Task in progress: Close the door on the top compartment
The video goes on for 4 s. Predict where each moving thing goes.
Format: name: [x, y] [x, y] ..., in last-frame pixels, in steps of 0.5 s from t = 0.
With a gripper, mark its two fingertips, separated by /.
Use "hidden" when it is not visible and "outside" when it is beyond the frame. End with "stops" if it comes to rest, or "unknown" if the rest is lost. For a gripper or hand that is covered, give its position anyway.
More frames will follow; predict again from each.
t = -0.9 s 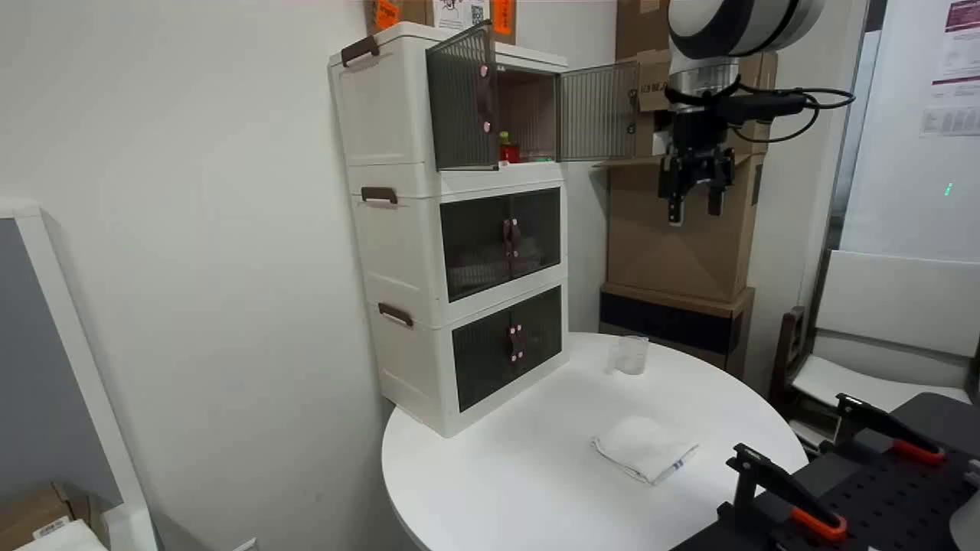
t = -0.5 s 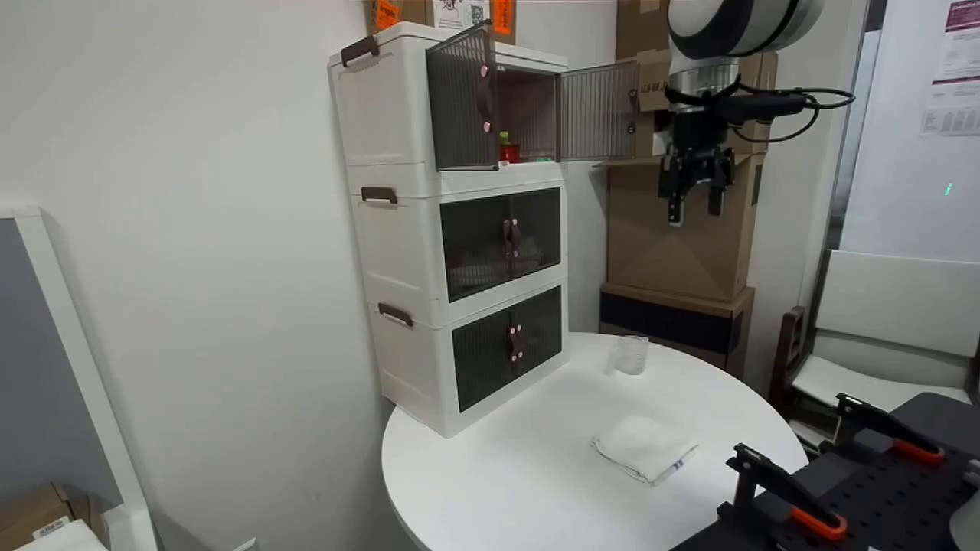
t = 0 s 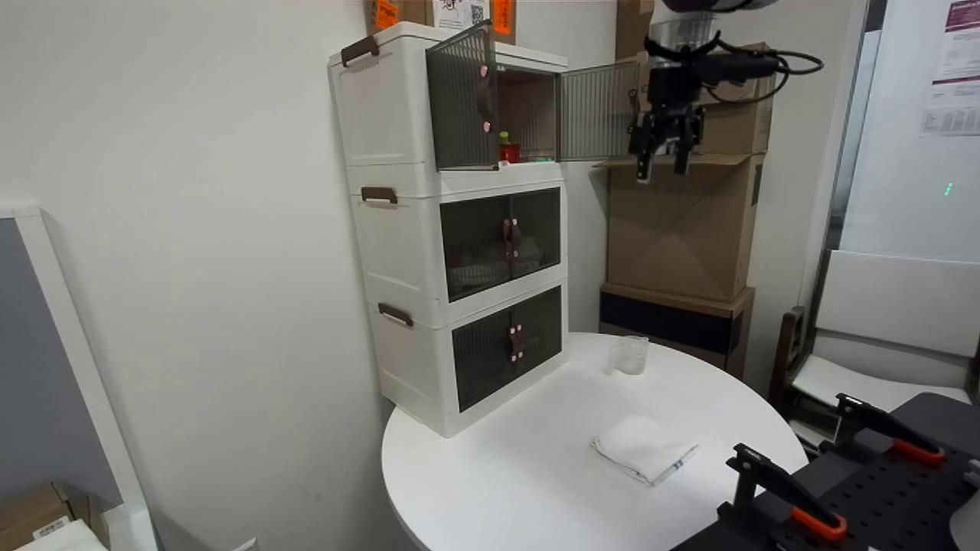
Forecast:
black robot gripper: [642, 182]/[680, 173] [584, 74]/[624, 78] [533, 14]/[574, 27] [491, 21]/[535, 36] [455, 25]/[503, 42] [444, 47]/[499, 49] [484, 56]/[527, 51] [538, 46]/[583, 34] [562, 51]/[608, 43]

